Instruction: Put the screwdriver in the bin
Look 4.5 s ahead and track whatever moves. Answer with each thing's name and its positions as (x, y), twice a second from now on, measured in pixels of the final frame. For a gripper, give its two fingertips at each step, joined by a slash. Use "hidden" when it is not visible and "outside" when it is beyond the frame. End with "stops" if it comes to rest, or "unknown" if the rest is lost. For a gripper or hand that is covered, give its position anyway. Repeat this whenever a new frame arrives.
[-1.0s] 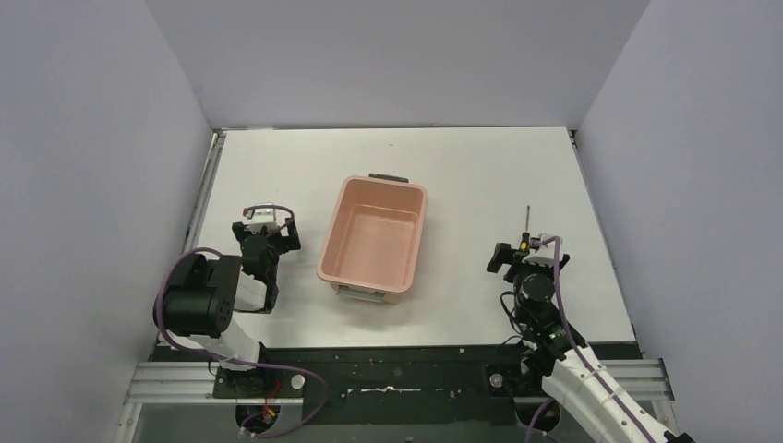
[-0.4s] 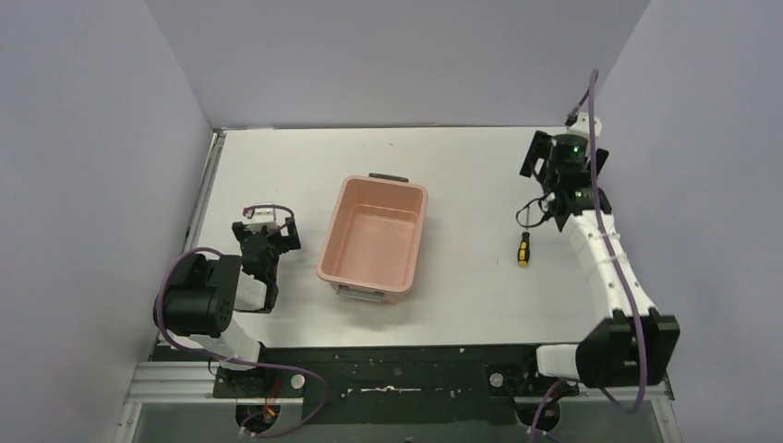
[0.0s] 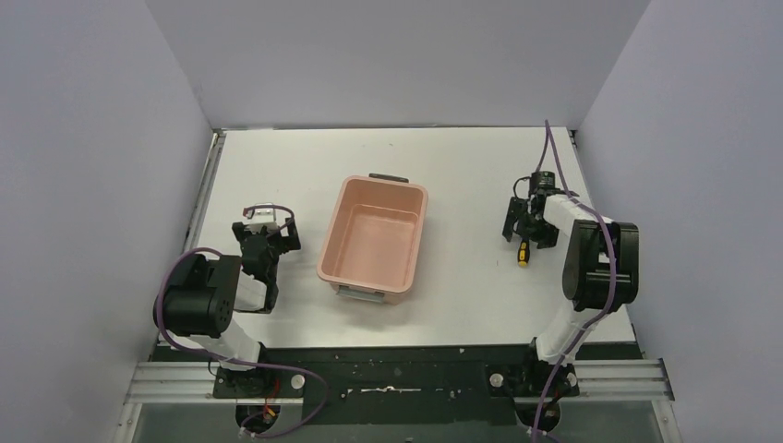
screwdriver with black and yellow handle: (525, 237) (531, 205) (498, 165) (387, 191) (373, 244) (382, 256) stops
right gripper: (509, 235)/(547, 242) (524, 206)/(539, 209) (493, 166)/(504, 168) (384, 196)/(394, 196) (369, 249)/(380, 248) (367, 253)/(397, 250) (386, 221)/(447, 218) (464, 208)/(527, 207) (484, 235)/(543, 240) (482, 233)/(541, 237)

